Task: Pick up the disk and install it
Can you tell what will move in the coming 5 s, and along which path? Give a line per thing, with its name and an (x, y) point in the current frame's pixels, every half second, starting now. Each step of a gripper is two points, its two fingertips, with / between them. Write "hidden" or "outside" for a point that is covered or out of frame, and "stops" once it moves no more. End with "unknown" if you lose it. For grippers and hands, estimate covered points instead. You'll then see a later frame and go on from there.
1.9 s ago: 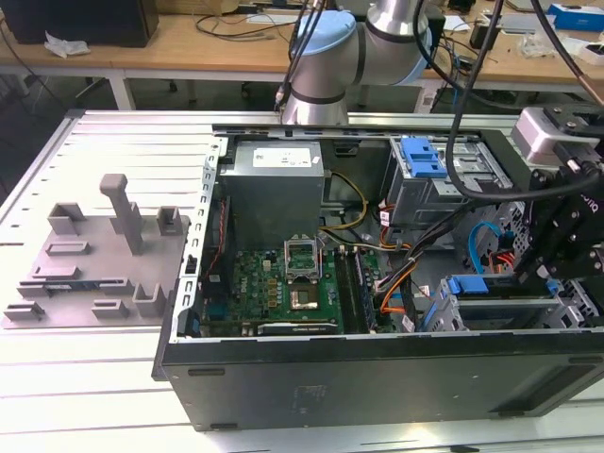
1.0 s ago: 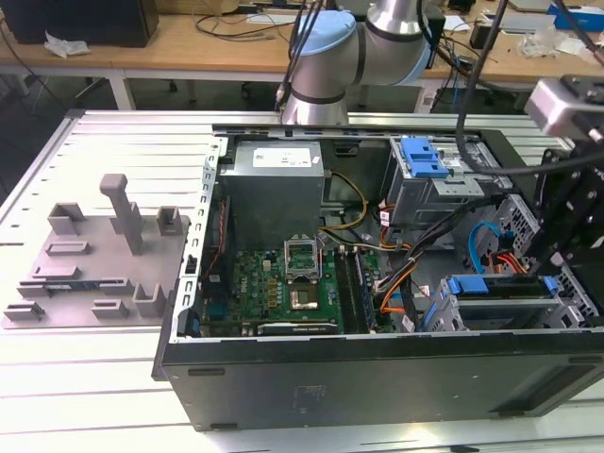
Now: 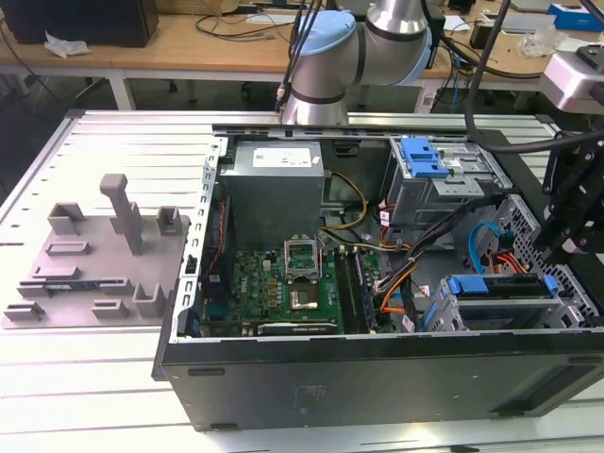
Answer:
gripper: (551, 226)/(560, 241) (551, 226)/(560, 240) (551, 226)/(560, 240) (537, 210)/(546, 223) (520, 212)/(528, 225) (513, 215)/(522, 228) stops

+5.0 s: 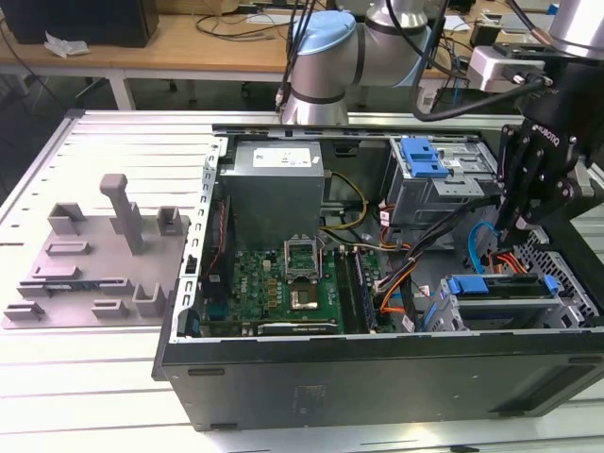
gripper: (512, 215)/(521, 226) (512, 218)/(520, 229) (514, 223)/(517, 227) (519, 230)/(521, 234) (522, 236)/(525, 240) (522, 237)/(524, 241) (524, 240)/(527, 245) (527, 243)/(529, 248) stops

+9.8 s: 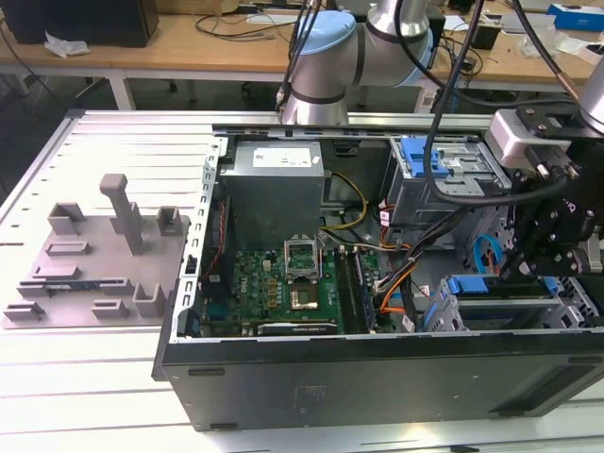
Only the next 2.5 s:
gripper: (521, 257)/(524, 261) (522, 251)/(527, 261) (529, 241)/(535, 251) (535, 233)/(542, 243) (539, 235)/(542, 239) (541, 237)/(541, 237)

